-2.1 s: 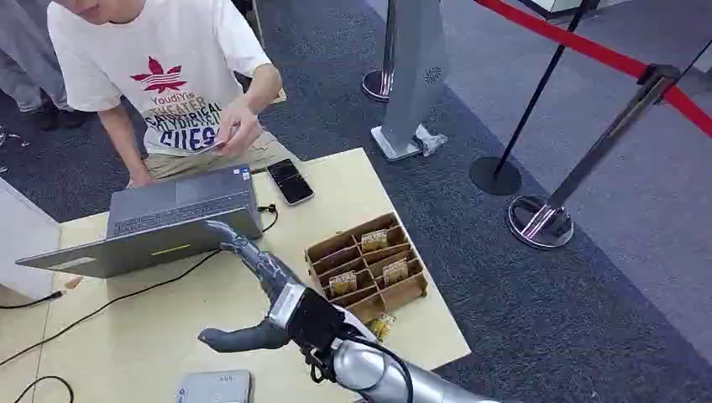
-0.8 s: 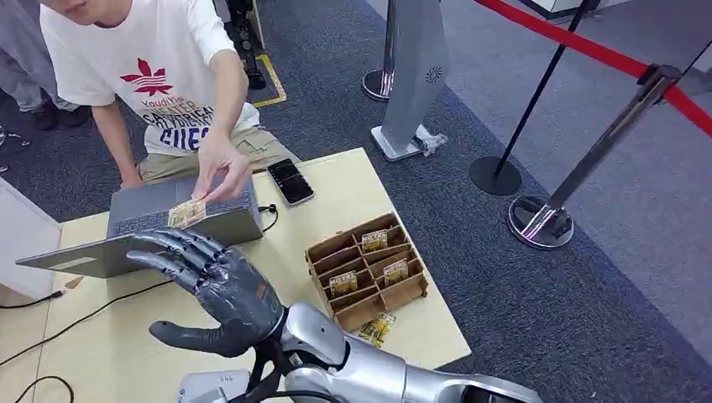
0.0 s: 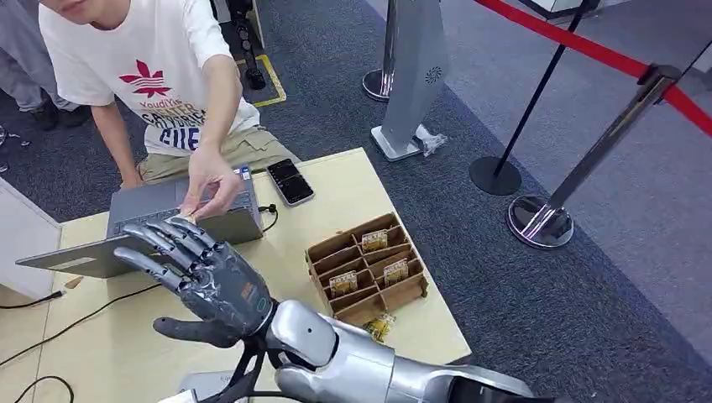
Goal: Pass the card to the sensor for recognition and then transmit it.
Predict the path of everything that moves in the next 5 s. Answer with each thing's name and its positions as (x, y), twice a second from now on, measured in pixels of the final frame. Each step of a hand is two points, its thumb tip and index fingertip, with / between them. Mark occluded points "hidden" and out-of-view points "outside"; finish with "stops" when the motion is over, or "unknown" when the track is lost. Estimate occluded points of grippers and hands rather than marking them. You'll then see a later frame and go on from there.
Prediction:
yellow hotel card: (180, 225) hidden (149, 288) (145, 267) (138, 285) (130, 303) (130, 341) (135, 391) (164, 399) (188, 395) (205, 392)
robot hand: (155, 324)/(115, 252) (158, 316)/(102, 255) (165, 298)/(106, 245) (154, 273)/(139, 257) (147, 283)/(134, 266) (139, 294)/(128, 275) (137, 332)/(124, 317) (139, 389)/(121, 381) (169, 394)/(156, 380) (192, 388)/(184, 370) (206, 385)/(200, 364)
human hand on the right: (185, 212)/(196, 216) (172, 229)/(184, 238) (152, 254)/(163, 264) (169, 228)/(182, 237) (231, 216)/(249, 223) (292, 203)/(316, 210) (319, 212)/(345, 213) (322, 235)/(349, 228) (276, 182)/(291, 182) (252, 156)/(261, 160) (252, 161)/(261, 163)
human hand on the left: (142, 185)/(132, 191) (142, 185)/(132, 191) (142, 185)/(132, 191) (142, 185)/(132, 191) (143, 185)/(133, 191) (143, 185)/(133, 191) (145, 184)/(135, 191) (146, 183)/(136, 190) (151, 182)/(141, 190) (159, 180)/(148, 188) (169, 178)/(158, 185)

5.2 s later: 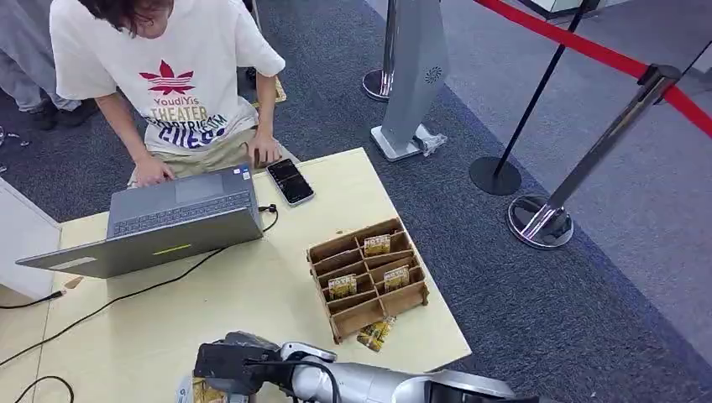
yellow hotel card: (211, 391) (219, 381) (227, 384) (228, 382) (202, 355) (181, 312) (175, 233) (171, 178) (170, 192) (200, 188) (252, 148)
robot hand: (211, 383)/(207, 362) (220, 371)/(216, 350) (227, 374)/(224, 353) (228, 372)/(225, 351) (208, 344)/(205, 324) (194, 294)/(187, 277) (199, 216)/(192, 197) (193, 167)/(186, 147) (181, 186)/(173, 169) (163, 228)/(152, 190) (140, 266)/(126, 189)
human hand on the right: (251, 163)/(261, 164) (265, 135)/(276, 141) (294, 137)/(308, 141) (264, 168)/(274, 167) (257, 143)/(267, 154) (260, 153)/(268, 160) (234, 144)/(251, 154) (200, 164)/(220, 169) (172, 189)/(189, 198) (195, 175)/(209, 187) (247, 141)/(258, 149)
human hand on the left: (174, 177)/(162, 184) (171, 178)/(160, 185) (171, 178)/(160, 185) (170, 178)/(160, 185) (147, 157)/(142, 175) (159, 169)/(155, 181) (157, 170)/(152, 181) (152, 174)/(145, 184) (154, 174)/(147, 184) (158, 169)/(152, 180) (161, 166)/(155, 177)

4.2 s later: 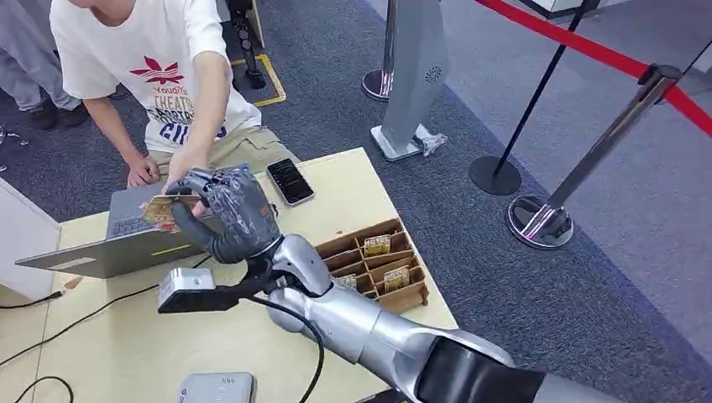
yellow hotel card: (169, 212) (221, 172) (272, 133) (304, 146) (332, 173) (343, 184) (343, 184) (344, 185) (349, 187) stops
robot hand: (177, 206)/(168, 190) (154, 243)/(142, 189) (130, 281)/(115, 188) (171, 283)/(158, 197) (228, 277)/(218, 209) (262, 277)/(253, 223) (283, 281)/(271, 238) (303, 285)/(289, 254) (309, 279)/(299, 254) (317, 274)/(305, 244) (325, 273)/(314, 246)
human hand on the right: (164, 195)/(179, 209) (216, 161)/(229, 172) (268, 128)/(278, 134) (299, 140)/(310, 144) (325, 162)/(336, 164) (335, 172)/(347, 173) (336, 172)/(347, 173) (336, 173)/(347, 173) (335, 176)/(353, 173) (306, 174)/(319, 177) (308, 180)/(323, 183)
human hand on the left: (157, 171)/(150, 183) (159, 168)/(153, 179) (162, 164)/(156, 175) (175, 164)/(169, 178) (190, 165)/(183, 183) (193, 144)/(193, 160) (189, 109)/(199, 118) (185, 73)/(205, 76) (166, 149)/(165, 155) (160, 179)/(150, 186) (161, 179)/(151, 186)

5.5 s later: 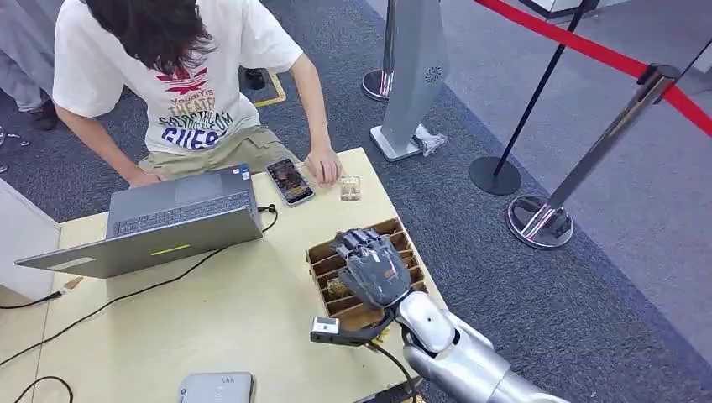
yellow hotel card: (350, 188) (350, 188) (350, 188) (350, 188) (350, 188) (350, 188) (349, 188) (347, 187) (344, 186) (340, 184) (336, 181)
robot hand: (339, 274)/(335, 247) (340, 272)/(335, 250) (331, 274)/(324, 247) (322, 273)/(314, 248) (317, 274)/(310, 254) (315, 274)/(308, 257) (313, 276)/(299, 244) (304, 274)/(288, 242) (293, 271)/(277, 243) (305, 274)/(292, 247) (317, 277)/(307, 252)
human hand on the right: (314, 176)/(325, 183) (312, 174)/(324, 182) (320, 176)/(334, 181) (335, 179)/(354, 180) (336, 180)/(356, 182) (337, 181)/(354, 181) (336, 181)/(352, 181) (333, 180)/(352, 180) (328, 178)/(352, 179) (329, 175)/(347, 177) (330, 173)/(342, 175)

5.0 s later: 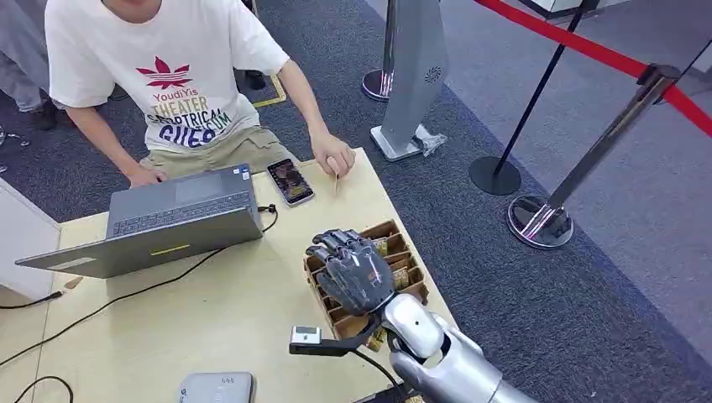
yellow hotel card: (336, 181) (335, 186) (333, 181) (329, 180) (330, 179) (342, 175) (340, 173) (354, 182) stops
robot hand: (317, 277)/(307, 252) (322, 277)/(315, 255) (327, 275)/(323, 252) (332, 275)/(327, 255) (333, 275)/(327, 262) (334, 272)/(329, 258) (315, 253)/(311, 240) (287, 225)/(282, 212) (245, 203)/(240, 187) (208, 215)/(195, 189) (209, 237)/(169, 174)
human hand on the right: (330, 173)/(342, 175) (328, 178)/(342, 180) (327, 173)/(340, 175) (325, 171)/(340, 176) (326, 171)/(340, 177) (336, 170)/(348, 169) (334, 168)/(347, 163) (326, 172)/(349, 163) (252, 161)/(274, 161) (213, 172)/(230, 174) (187, 173)/(211, 175)

